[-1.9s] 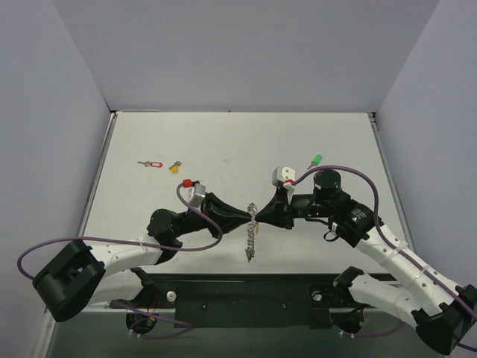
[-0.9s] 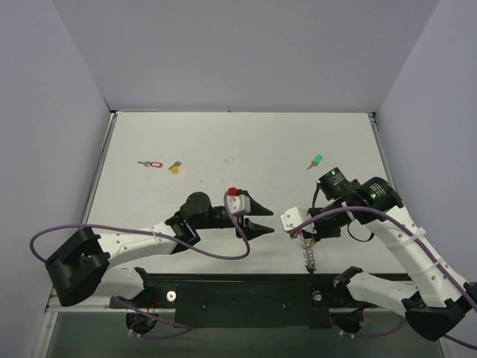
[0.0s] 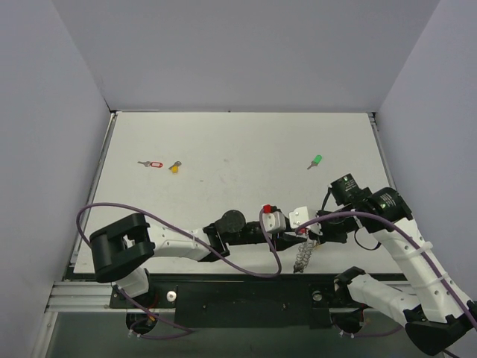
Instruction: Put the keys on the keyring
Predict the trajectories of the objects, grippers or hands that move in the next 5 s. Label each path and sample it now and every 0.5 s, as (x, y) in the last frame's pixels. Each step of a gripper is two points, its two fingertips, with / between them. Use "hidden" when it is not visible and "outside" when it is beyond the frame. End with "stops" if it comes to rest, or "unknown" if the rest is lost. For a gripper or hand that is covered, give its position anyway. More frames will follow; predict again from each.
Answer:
large keyring with many small metal rings: (305, 247) (307, 249) (308, 249) (308, 248) (307, 248) (303, 246) (290, 240) (281, 236) (276, 235) (274, 234) (269, 231)
yellow-headed key: (315, 244) (317, 243) (318, 242) (318, 242) (317, 242) (312, 242) (298, 238) (285, 229) (278, 224) stops
robot's left gripper: (305, 230)/(307, 239) (309, 231)/(310, 238) (311, 233)/(312, 239) (313, 233)/(314, 238) (313, 235)/(314, 238) (311, 236)/(311, 236) (295, 229)/(295, 229) (279, 225)/(279, 225) (273, 217)/(273, 217) stops
robot's right gripper: (317, 240)/(317, 237) (316, 239)/(316, 237) (316, 239)/(316, 237) (316, 239)/(316, 237) (315, 238)/(315, 236) (313, 237)/(313, 233) (305, 246)/(307, 231) (288, 221)/(291, 209) (283, 221)/(285, 210) (279, 223)/(280, 215) (275, 220)/(275, 214)

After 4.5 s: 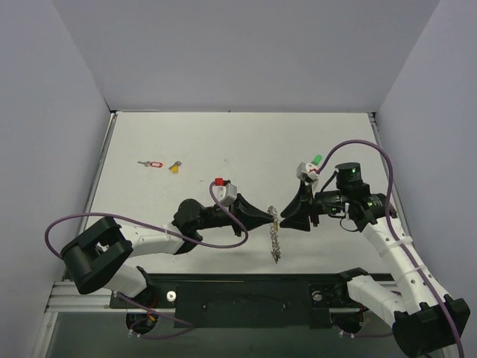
large keyring with many small metal rings: (274, 234) (269, 231) (270, 232) (269, 231) (268, 229) (269, 230) (270, 231) (265, 228) (264, 227) (263, 230) (263, 232)
yellow-headed key: (277, 223) (275, 224) (274, 223) (274, 223) (274, 222) (274, 222) (274, 222) (270, 222) (269, 224) stops
robot's left gripper: (273, 218)/(273, 218) (273, 216)/(273, 216) (272, 216)/(272, 216) (272, 216)/(272, 216) (272, 216)/(272, 216) (271, 215)/(271, 215) (271, 215)/(271, 215) (270, 215)/(270, 215) (267, 213)/(267, 213) (266, 213)/(266, 213) (264, 215)/(264, 215)
robot's right gripper: (280, 223)/(280, 215) (275, 219)/(275, 213) (276, 222)/(275, 217) (276, 220)/(276, 216) (276, 220)/(276, 216) (276, 219)/(276, 215) (276, 218)/(276, 216) (273, 219)/(273, 217) (271, 216)/(271, 215) (268, 215)/(268, 211) (273, 216)/(273, 204)

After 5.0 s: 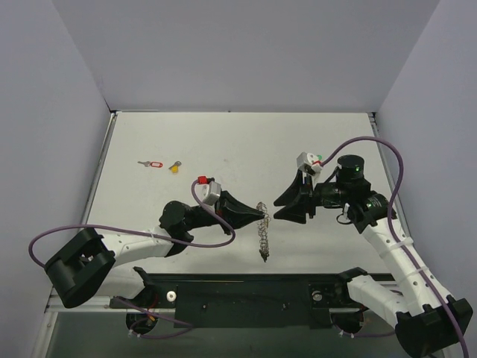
large keyring with many small metal rings: (263, 232) (262, 233) (261, 234) (262, 232) (260, 231) (267, 233) (280, 234) (300, 236) (302, 237) stops
yellow-headed key: (266, 225) (266, 226) (266, 228) (266, 228) (265, 226) (272, 226) (286, 228) (307, 230) stops
robot's left gripper: (264, 215)/(264, 215) (262, 217)/(262, 217) (263, 218)/(263, 218) (263, 217)/(263, 217) (263, 217)/(263, 217) (262, 215)/(262, 217) (257, 196)/(262, 217) (284, 210)/(286, 221) (301, 222)/(302, 232) (302, 220)/(304, 229) (305, 223)/(306, 229)
robot's right gripper: (274, 214)/(273, 204) (273, 227)/(272, 216) (265, 218)/(265, 211) (265, 219)/(265, 213) (265, 219)/(265, 216) (266, 219)/(266, 216) (289, 224)/(289, 222) (309, 227)/(308, 224) stops

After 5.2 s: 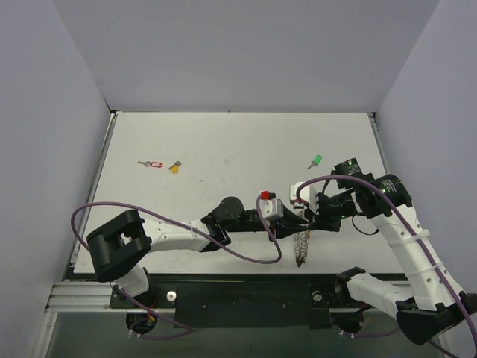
large keyring with many small metal rings: (301, 238) (300, 237) (299, 241) (275, 220) (269, 216) (270, 220) (268, 215) (268, 211) stops
yellow-headed key: (309, 233) (308, 233) (304, 236) (285, 217) (278, 209) (275, 206) stops
robot's left gripper: (307, 223)/(308, 228) (306, 226)/(307, 230) (305, 228)/(305, 228) (278, 204)/(278, 204) (275, 199)/(275, 199) (270, 197)/(270, 197) stops
robot's right gripper: (309, 228)/(309, 226) (308, 228)/(308, 225) (307, 230)/(308, 219) (309, 186)/(316, 163) (289, 210)/(285, 192) (283, 206)/(281, 197) (280, 203)/(279, 196) (275, 204)/(275, 200) (275, 203)/(275, 201) (274, 204)/(274, 203) (275, 207)/(275, 203)

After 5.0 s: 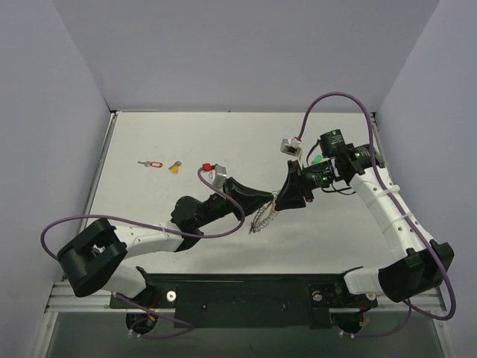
large keyring with many small metal rings: (265, 212) (268, 222) (287, 216) (287, 216) (286, 216) (285, 218) (289, 224) (288, 223) (284, 218) stops
yellow-headed key: (273, 207) (277, 210) (292, 211) (291, 210) (291, 210) (292, 213) (294, 218) (295, 218) (292, 211) stops
robot's left gripper: (273, 195)/(273, 195) (276, 201)/(276, 201) (289, 200)/(289, 200) (289, 199)/(289, 199) (288, 199)/(288, 199) (289, 201)/(289, 201) (290, 203)/(290, 203) (269, 188)/(272, 203) (280, 201)/(283, 213) (286, 200)/(288, 207) (289, 201)/(290, 203)
robot's right gripper: (275, 208)/(276, 202) (292, 211)/(293, 196) (292, 200)/(295, 192) (296, 205)/(295, 193) (293, 205)/(291, 198) (292, 205)/(291, 202) (292, 209)/(291, 207) (296, 213)/(296, 210) (291, 206)/(291, 203) stops

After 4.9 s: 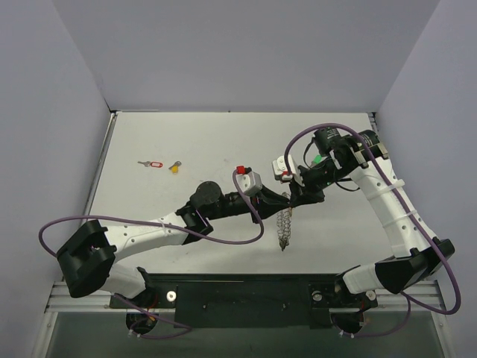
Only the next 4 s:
large keyring with many small metal rings: (284, 222) (285, 216) (284, 218) (282, 219) (275, 216) (276, 214) (277, 213) stops
yellow-headed key: (291, 211) (290, 212) (290, 212) (288, 212) (281, 210) (281, 206) (281, 204) stops
robot's left gripper: (289, 201)/(290, 204) (289, 202)/(290, 205) (289, 203)/(289, 205) (288, 204)/(288, 204) (278, 199)/(278, 199) (278, 196)/(278, 196) (277, 195)/(277, 195) stops
robot's right gripper: (291, 206)/(290, 204) (291, 207)/(290, 204) (291, 207)/(290, 204) (291, 210)/(289, 200) (292, 214)/(293, 204) (284, 201)/(285, 195) (284, 199)/(284, 195) (284, 197)/(284, 196) (282, 195)/(282, 194)

